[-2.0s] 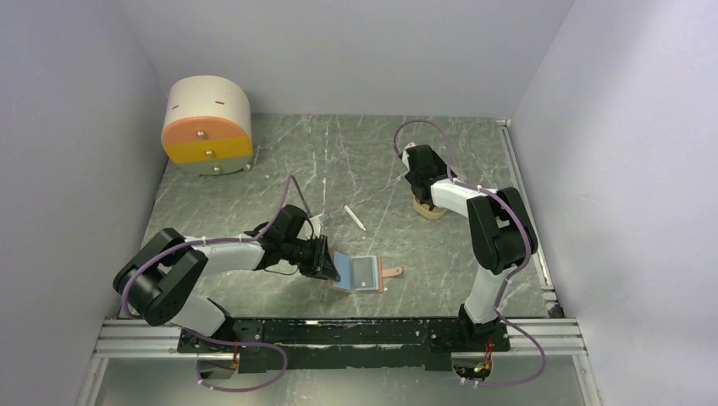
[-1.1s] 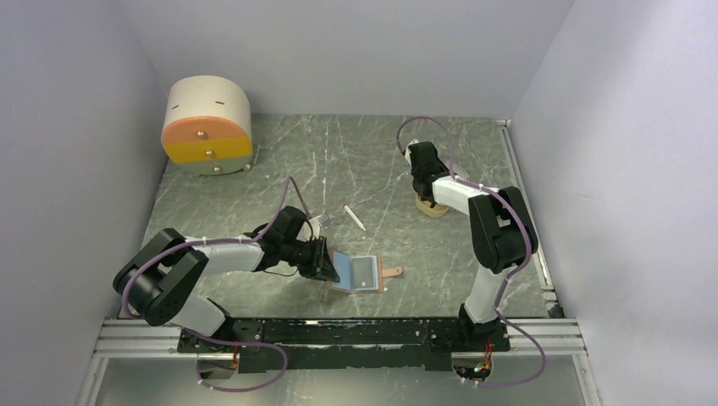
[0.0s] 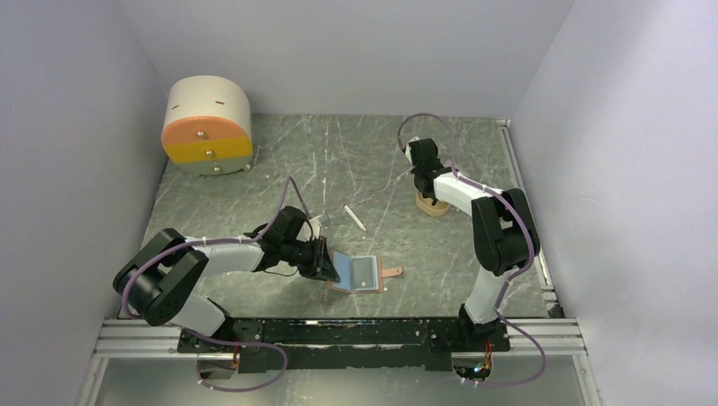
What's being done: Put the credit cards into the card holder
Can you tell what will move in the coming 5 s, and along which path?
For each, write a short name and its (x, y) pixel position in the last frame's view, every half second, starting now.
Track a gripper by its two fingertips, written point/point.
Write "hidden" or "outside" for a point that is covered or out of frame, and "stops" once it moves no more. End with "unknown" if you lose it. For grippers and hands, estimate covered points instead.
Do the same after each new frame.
black credit card: hidden hidden hidden hidden (373, 244) (354, 262) (353, 267) (353, 272) (352, 273) (352, 275) (347, 277)
robot's right gripper: (444, 180)/(446, 178) (440, 183)/(440, 183) (435, 183)/(435, 183) (412, 197)/(412, 197) (374, 245)/(374, 245) (358, 261)/(358, 261) (360, 265)/(360, 265) (359, 271)/(359, 271) (356, 271)/(356, 271) (357, 275)/(357, 275) (352, 276)/(352, 276)

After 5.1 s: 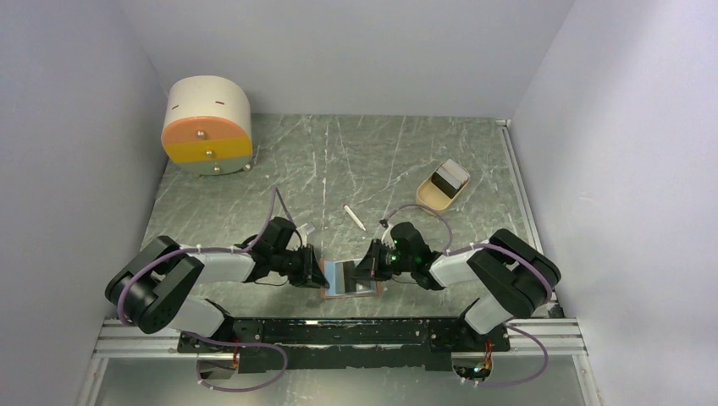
black credit card: (346, 277) (345, 276) (343, 276) (338, 275) (332, 275) (326, 274) (326, 274) (326, 274) hidden hidden hidden
robot's left gripper: (327, 285)/(328, 285) (328, 284)/(329, 284) (329, 284)/(330, 283) (330, 282)/(333, 281) (330, 281)/(331, 281) (324, 279)/(325, 279) (323, 280)/(324, 280) (324, 279)/(326, 278) (336, 271)/(341, 269) (342, 271)/(346, 269) (342, 269)/(345, 268)
robot's right gripper: (350, 275)/(351, 275) (353, 272)/(357, 273) (350, 272)/(354, 273) (337, 274)/(341, 275) (352, 263)/(359, 264) (379, 263)/(389, 265) (382, 269)/(387, 270) (381, 270)/(381, 270) (376, 267)/(377, 267) stops

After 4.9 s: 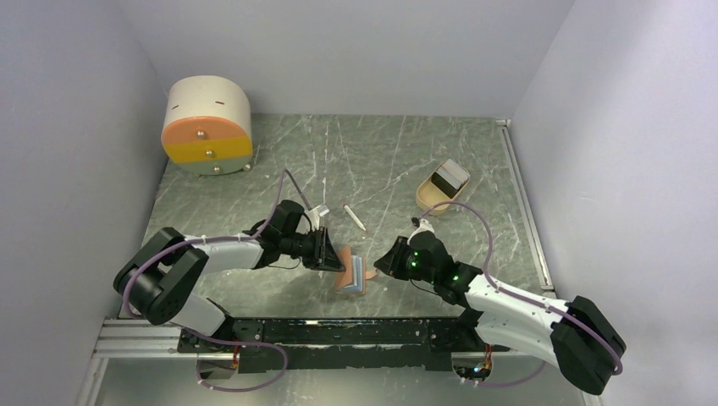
robot's right gripper: (376, 263)/(380, 264) (378, 266)/(380, 267) (379, 267)/(380, 267) (377, 266)/(377, 266) (366, 262)/(366, 262) (357, 265)/(357, 265) stops

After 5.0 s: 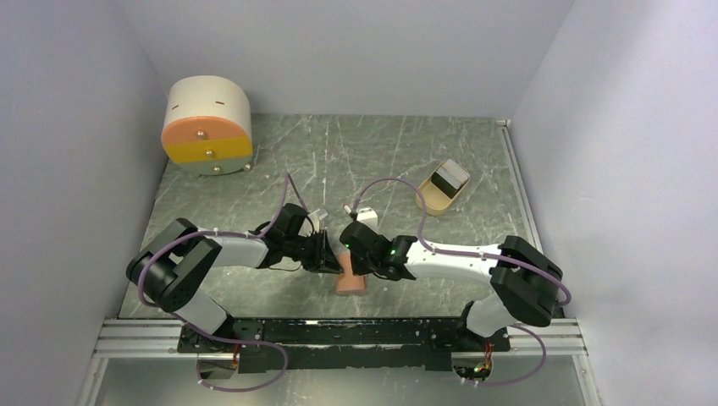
robot's right gripper: (354, 264)/(354, 264) (353, 265)/(353, 265) (351, 266)/(351, 266) (351, 268)/(351, 268) (350, 269)/(350, 269) (349, 270)/(349, 270) (346, 273)/(357, 272) (360, 269)/(370, 268) (372, 268)/(380, 268) (374, 270)/(376, 270) (370, 270)/(370, 270)

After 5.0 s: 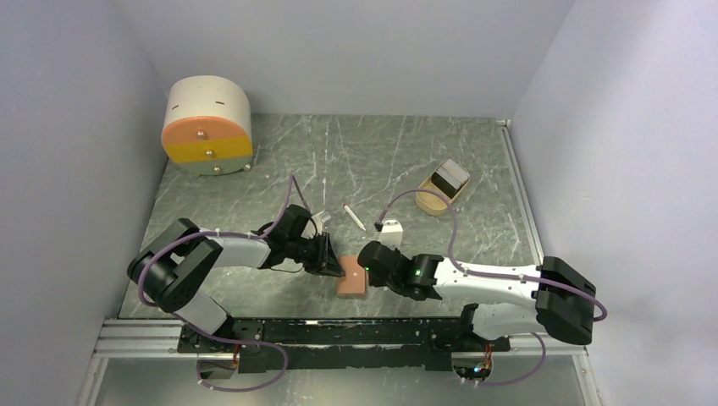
robot's right gripper: (371, 270)/(371, 270) (359, 274)/(359, 274) (356, 275)/(356, 275) (355, 273)/(355, 273) (354, 272)/(354, 272) (350, 272)/(350, 272) (349, 271)/(352, 270) (362, 262)/(366, 262) (372, 270)/(378, 270) (363, 270)/(368, 270) (359, 267)/(363, 267)

